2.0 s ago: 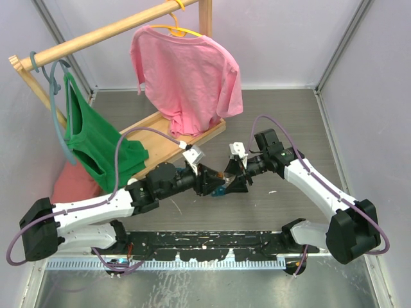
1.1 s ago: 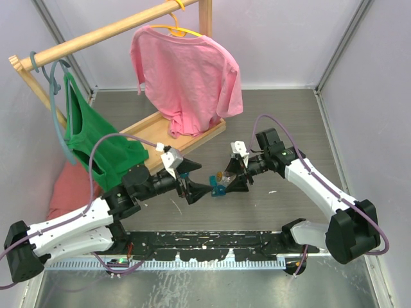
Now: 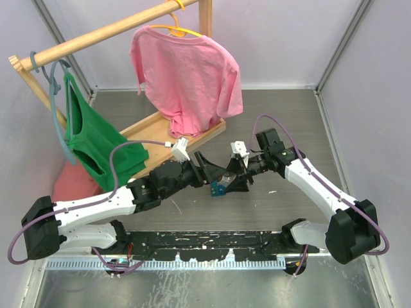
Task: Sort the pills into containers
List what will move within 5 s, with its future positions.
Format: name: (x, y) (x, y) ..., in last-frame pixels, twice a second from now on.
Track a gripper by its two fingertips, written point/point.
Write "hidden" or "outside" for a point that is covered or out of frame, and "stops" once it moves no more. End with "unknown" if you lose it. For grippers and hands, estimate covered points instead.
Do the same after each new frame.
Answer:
robot's left gripper: (215, 172)/(225, 169) (218, 178)/(228, 175) (219, 176)/(226, 177) (218, 175)/(224, 183) (201, 164)/(216, 183) (209, 167)/(224, 172) (214, 171)/(227, 174) (219, 173)/(227, 174) (218, 174)/(229, 177) (220, 174)/(228, 178) (220, 172)/(226, 179)

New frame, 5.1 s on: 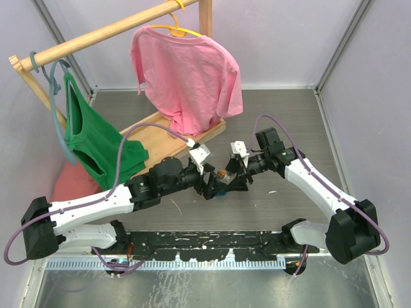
robot's left gripper: (214, 168)/(227, 184) (206, 167)/(222, 177) (212, 170)/(230, 176) (219, 171)/(229, 174) (221, 171)/(229, 176) (212, 169)/(227, 185) (204, 166)/(221, 178) (213, 166)/(229, 170) (219, 170)/(229, 172) (219, 172)/(230, 176) (218, 174)/(226, 177)

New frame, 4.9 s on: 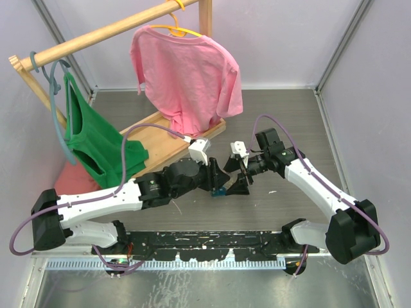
clear pill bottle with orange cap: (227, 178) (192, 184) (159, 185) (152, 185) (152, 185) hidden hidden hidden hidden hidden hidden
robot's left gripper: (220, 174)/(228, 176) (180, 175)/(189, 177) (144, 179)/(154, 178) (145, 176)/(164, 174) (177, 172)/(191, 174) (199, 174)/(208, 176) (199, 170)/(206, 170) (199, 173)/(206, 174) (201, 175)/(208, 176) (203, 176)/(210, 177) (207, 179)/(213, 180)
robot's right gripper: (225, 193)/(220, 174) (226, 192)/(222, 171) (226, 190)/(222, 169) (225, 189)/(222, 168) (224, 186)/(225, 170) (227, 192)/(231, 183) (224, 190)/(228, 186) (221, 189)/(225, 187) stops

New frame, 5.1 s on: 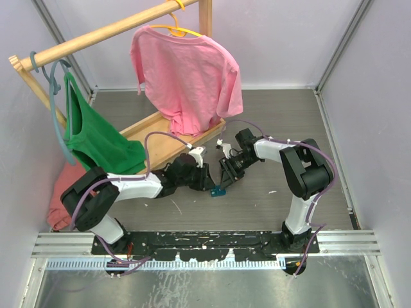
robot's left gripper: (209, 183)/(215, 185) (211, 187)/(213, 188) (216, 189)/(218, 189) (216, 191)/(217, 191) (216, 185)/(217, 185) (219, 189)/(219, 190) (215, 185)/(216, 185) (214, 193)/(215, 194) (212, 186)/(214, 187) (196, 187)/(212, 195) (186, 151)/(199, 162)
robot's right gripper: (221, 189)/(224, 187) (221, 189)/(224, 186) (221, 189)/(224, 187) (221, 189)/(224, 187) (221, 189)/(224, 187) (221, 189)/(224, 187) (221, 189)/(224, 187) (221, 189)/(224, 187) (220, 188)/(223, 186) (225, 179)/(230, 173) (250, 140)/(264, 117)

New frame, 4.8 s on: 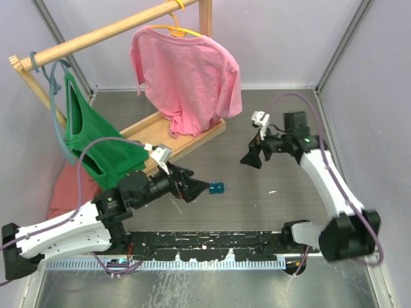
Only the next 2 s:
robot's left gripper: (194, 172)/(209, 182) (170, 130)/(184, 144) (167, 136)/(182, 151) (169, 136)/(184, 151) (173, 136)/(190, 151)
robot's right gripper: (240, 162)/(247, 146) (258, 103)/(281, 79) (266, 88)/(292, 74) (273, 90)/(301, 76) (272, 88)/(301, 75)

